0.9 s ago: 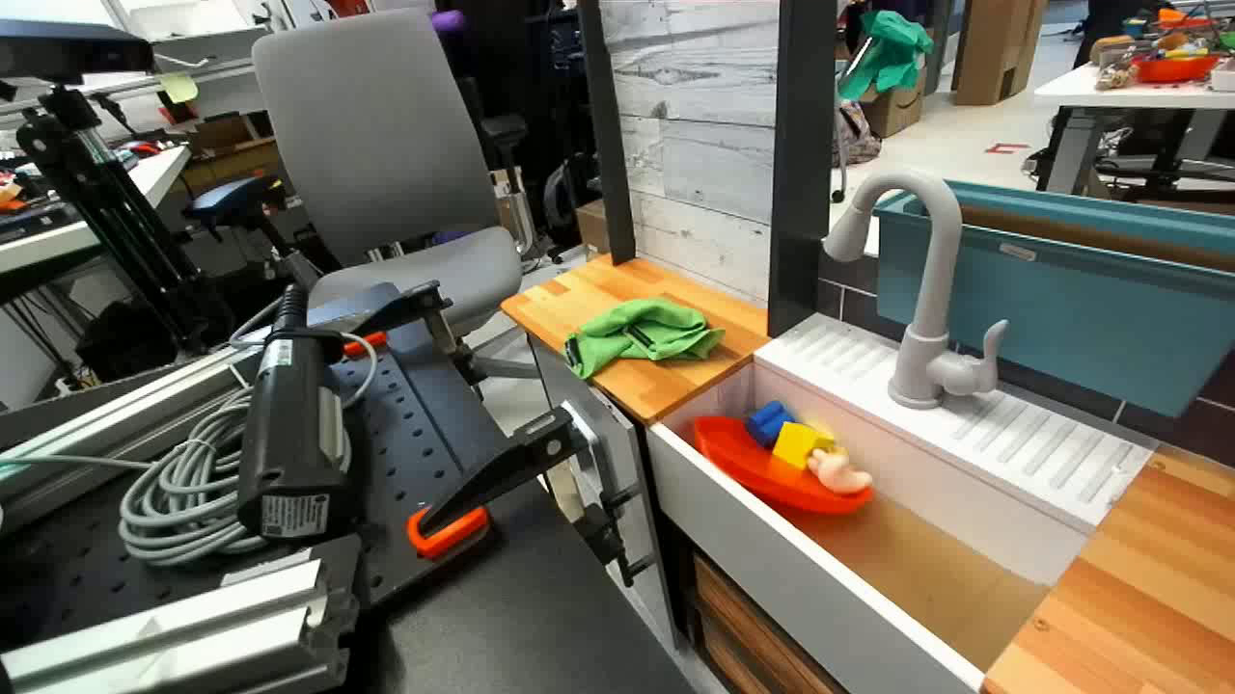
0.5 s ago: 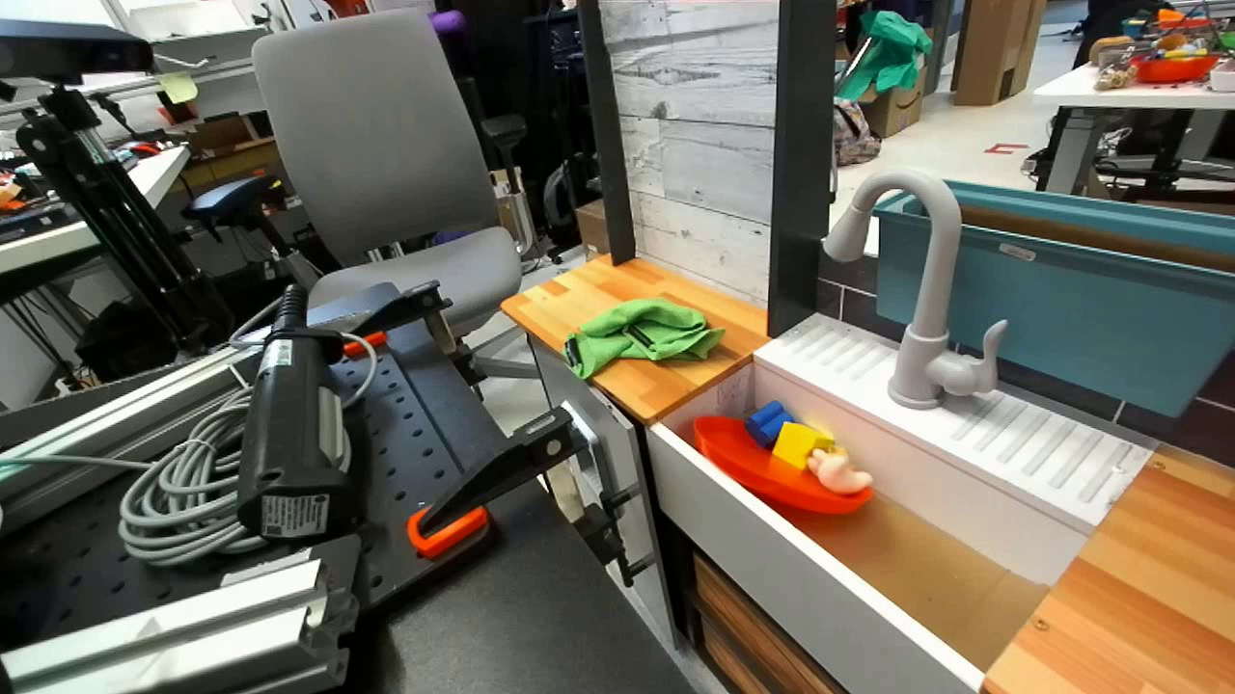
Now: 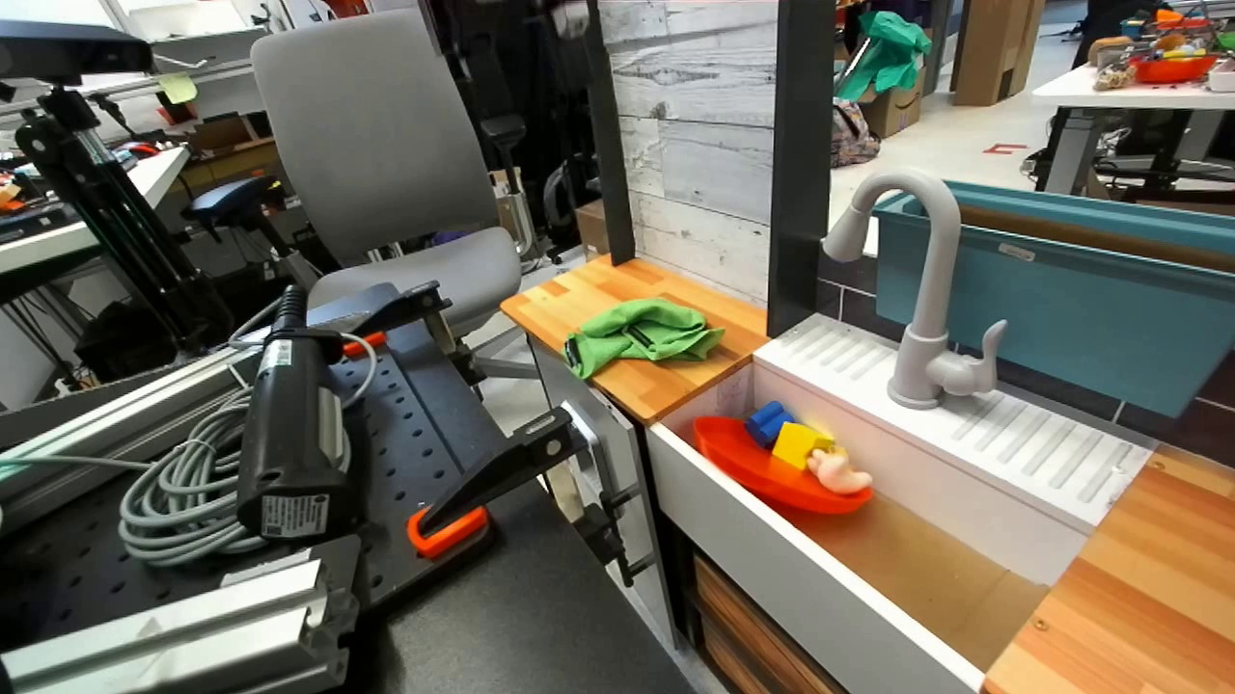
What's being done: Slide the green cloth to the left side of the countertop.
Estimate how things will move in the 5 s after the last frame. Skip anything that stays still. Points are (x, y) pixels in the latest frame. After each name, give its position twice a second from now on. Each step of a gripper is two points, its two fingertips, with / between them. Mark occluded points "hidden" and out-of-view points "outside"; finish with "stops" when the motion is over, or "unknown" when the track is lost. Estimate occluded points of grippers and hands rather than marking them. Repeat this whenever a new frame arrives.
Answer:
green cloth: (643, 335) (643, 335) (643, 335) (643, 335) (643, 335) (643, 335) (643, 335) (631, 330) (598, 315) (566, 306) (548, 303)
gripper: (579, 82)/(505, 108) (595, 243)/(534, 237) (611, 241)/(551, 232) (649, 252)/(598, 234) (663, 308)/(616, 284) (667, 346)/(623, 320) (678, 356)/(635, 332) (668, 358)/(625, 337) (632, 338)/(588, 323) (598, 325)/(556, 314) (577, 319)/(535, 307)

